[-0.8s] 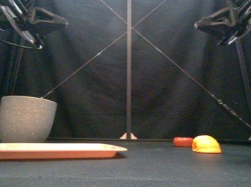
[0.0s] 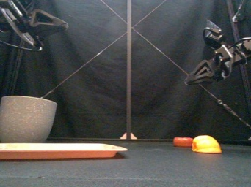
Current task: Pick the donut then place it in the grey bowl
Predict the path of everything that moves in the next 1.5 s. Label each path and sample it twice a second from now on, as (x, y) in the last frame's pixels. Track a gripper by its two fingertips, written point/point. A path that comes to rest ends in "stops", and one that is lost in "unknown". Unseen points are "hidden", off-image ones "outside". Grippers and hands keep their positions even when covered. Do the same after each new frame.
right gripper: (186, 81)/(187, 84) (184, 95)/(189, 102) (183, 122)/(187, 125) (180, 135)/(184, 137)

